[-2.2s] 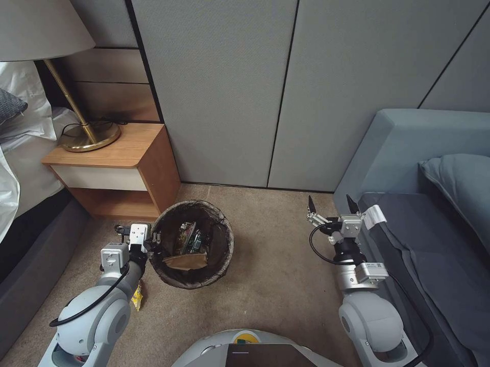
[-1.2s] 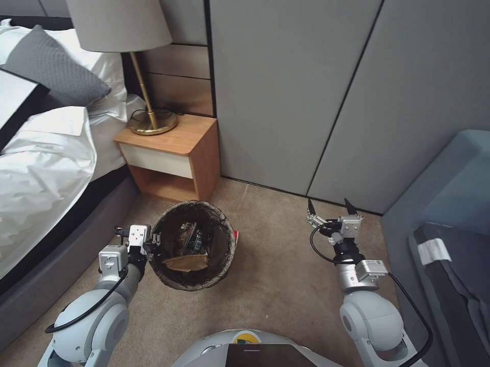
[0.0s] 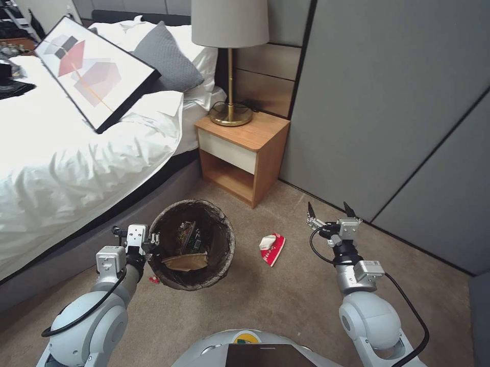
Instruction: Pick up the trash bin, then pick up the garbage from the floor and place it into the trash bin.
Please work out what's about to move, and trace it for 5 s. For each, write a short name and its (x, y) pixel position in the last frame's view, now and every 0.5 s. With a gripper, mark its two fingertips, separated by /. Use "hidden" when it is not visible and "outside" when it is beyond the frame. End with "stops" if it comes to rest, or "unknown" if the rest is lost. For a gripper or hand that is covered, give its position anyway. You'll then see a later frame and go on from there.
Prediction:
crushed red and white paper cup: (272, 249) (292, 255) (300, 259) (309, 263) (315, 266) (315, 266) (315, 266) (315, 266) (315, 266) (313, 265) (312, 263)
yellow snack wrapper: hidden (232, 243) (240, 243) (248, 244) (254, 244) stops
robot's right gripper: (344, 204)/(310, 203) (348, 206)/(314, 205) (350, 207)/(316, 205) (355, 212)/(321, 210) (350, 238)/(322, 233) (333, 261)/(310, 251) (330, 272)/(307, 260) (322, 265)/(300, 254) (319, 265)/(297, 254) (317, 262)/(299, 252) (312, 262)/(306, 258)

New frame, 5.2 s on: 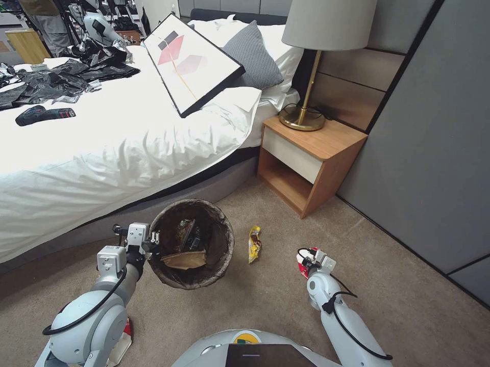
crushed red and white paper cup: (311, 263) (315, 252) (312, 213) (279, 183) (234, 188) (205, 217) (200, 249) (199, 235) (198, 233) stops
robot's right gripper: (310, 260)/(308, 259) (313, 259)/(312, 259) (316, 213)/(315, 213) (279, 178)/(278, 178) (232, 190)/(231, 191) (207, 222)/(206, 222) (202, 228)/(191, 237) (210, 220)/(185, 239) (258, 176)/(230, 193) (291, 178)/(262, 188) (283, 193)/(257, 198)

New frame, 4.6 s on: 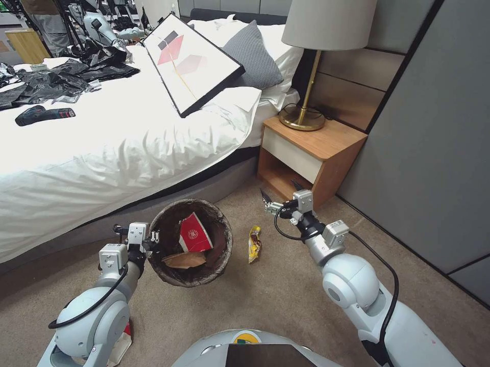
yellow snack wrapper: (254, 244) (254, 244) (254, 244) (254, 244) (254, 244) (254, 244) (254, 244) (254, 243) (261, 228) (254, 208) (236, 193)
robot's right gripper: (291, 182)/(263, 191) (281, 196)/(256, 201) (275, 216)/(253, 217) (266, 232)/(245, 231) (265, 237)/(243, 238) (263, 244)/(243, 245) (261, 247)/(244, 248) (256, 247)/(249, 248) (257, 234)/(257, 234) (264, 193)/(264, 193) (235, 189)/(235, 189)

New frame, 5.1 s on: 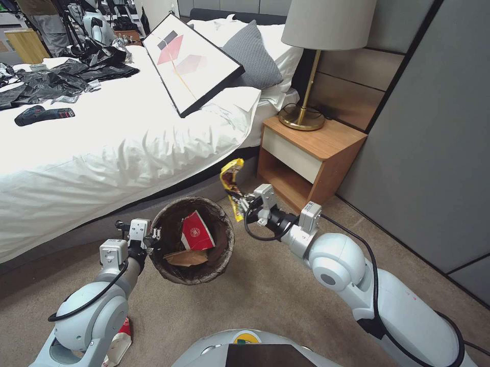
yellow snack wrapper: (232, 190) (196, 217) (189, 227) (189, 234) (189, 242) (189, 245) (188, 246) stops
robot's right gripper: (227, 192)/(227, 192) (194, 226)/(193, 226) (197, 235)/(187, 245) (206, 223)/(182, 247) (221, 202)/(193, 223) (292, 157)/(262, 167) (339, 198)/(306, 200) (341, 193)/(308, 195) (338, 190)/(306, 191) stops

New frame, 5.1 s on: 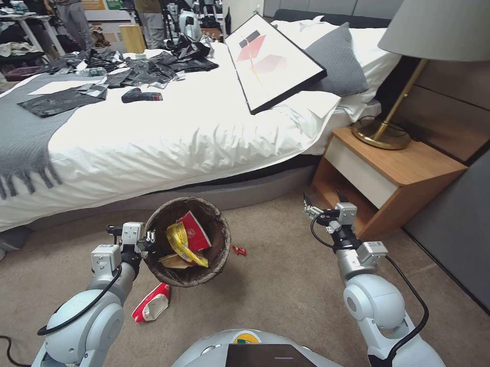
small red candy wrapper: (239, 250) (253, 251) (258, 251) (262, 252) stops
robot's right gripper: (337, 192)/(305, 192) (341, 196)/(308, 197) (336, 196)/(305, 197) (309, 208)/(285, 212) (297, 229)/(275, 233) (288, 242)/(267, 248) (277, 245)/(256, 251) (265, 246)/(245, 252) (270, 247)/(250, 252) stops

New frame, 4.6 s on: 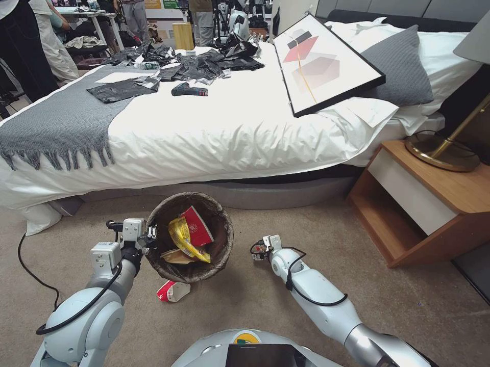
small red candy wrapper: (263, 252) (263, 252) (262, 252) (263, 240) (264, 222) (266, 203) (243, 195) (214, 204) (195, 228) (191, 238) hidden
robot's right gripper: (273, 248)/(253, 253) (274, 248)/(254, 253) (267, 253)/(257, 256) (263, 256)/(262, 256) (267, 249)/(267, 249) (266, 211)/(266, 211) (247, 189)/(247, 189) (217, 208)/(216, 208) (199, 238)/(199, 238) (194, 242)/(189, 247) (201, 231)/(182, 253)

